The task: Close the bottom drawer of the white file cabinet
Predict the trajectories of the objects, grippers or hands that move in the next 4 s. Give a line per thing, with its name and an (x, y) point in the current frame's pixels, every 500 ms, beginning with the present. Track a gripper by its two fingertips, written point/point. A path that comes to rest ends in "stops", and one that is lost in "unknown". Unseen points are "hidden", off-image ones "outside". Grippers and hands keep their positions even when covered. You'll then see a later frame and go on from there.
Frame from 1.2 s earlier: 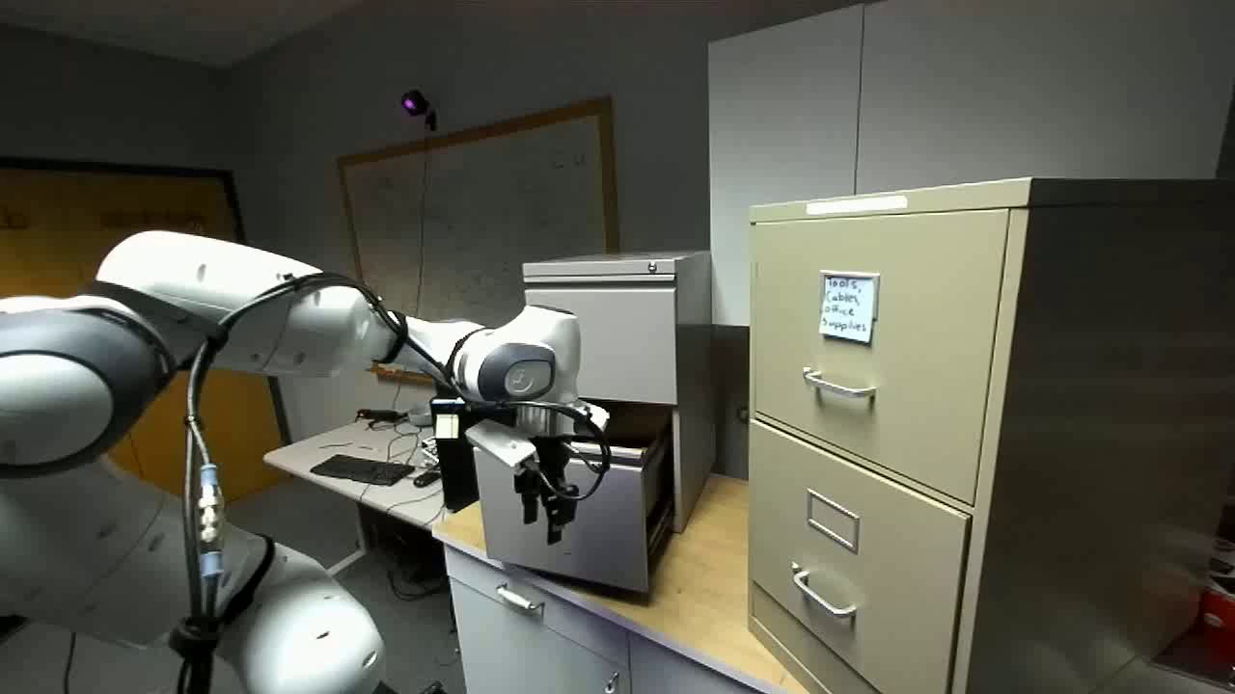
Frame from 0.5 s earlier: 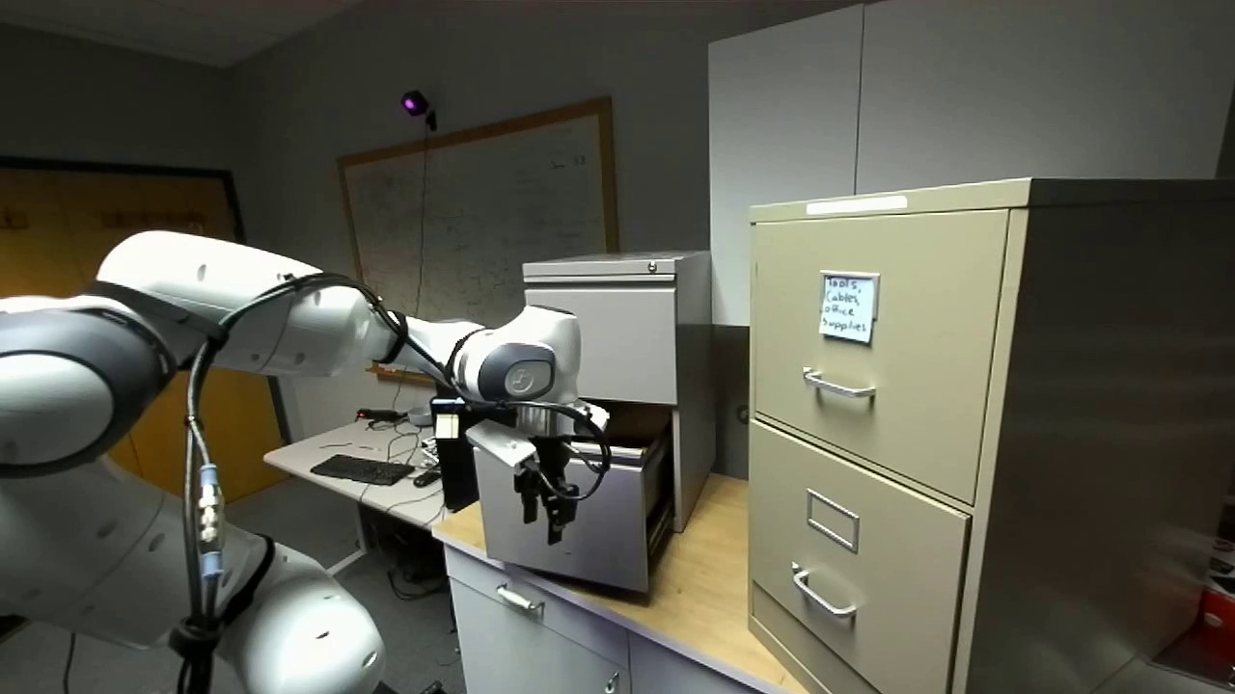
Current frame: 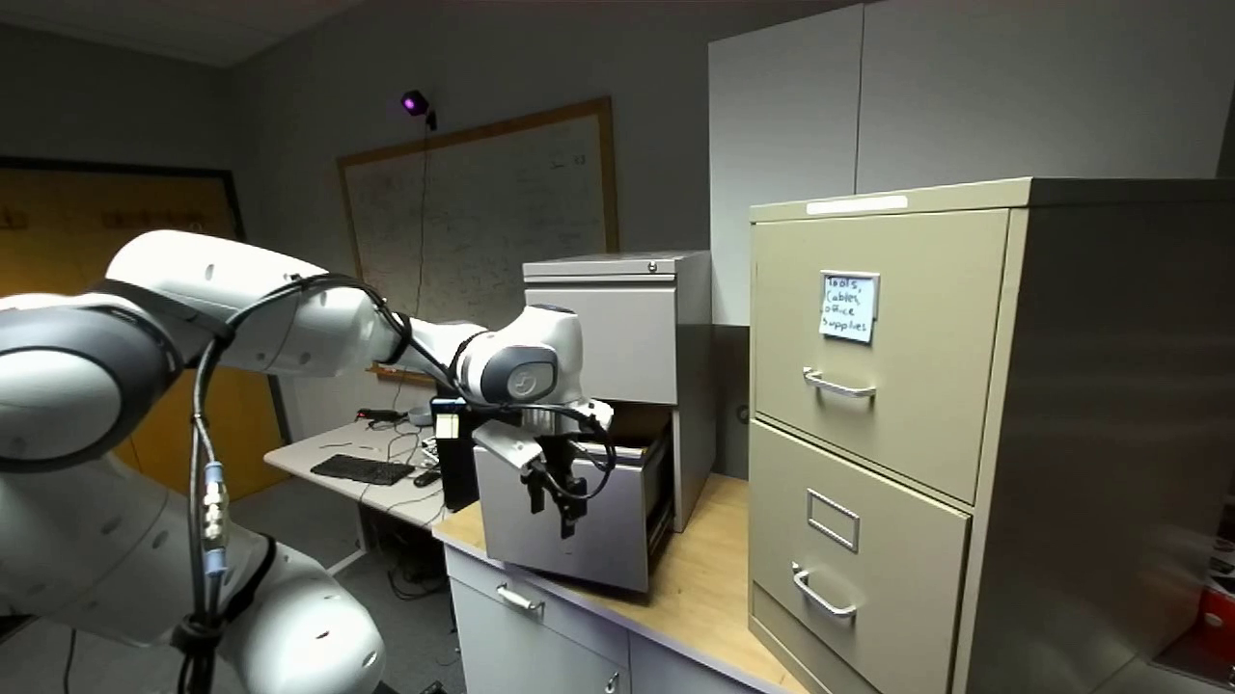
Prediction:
white file cabinet drawer: (569, 503) (569, 503) (569, 503) (570, 502) (575, 497) (583, 487) (590, 478) (600, 468) (608, 459)
gripper: (568, 536)/(540, 513) (582, 521)/(571, 511) (589, 471)/(589, 471) (582, 468)/(581, 467) (586, 469)/(585, 468) (599, 444)/(599, 444) (610, 433)/(609, 433) (622, 422)/(621, 421) (631, 414)/(630, 413)

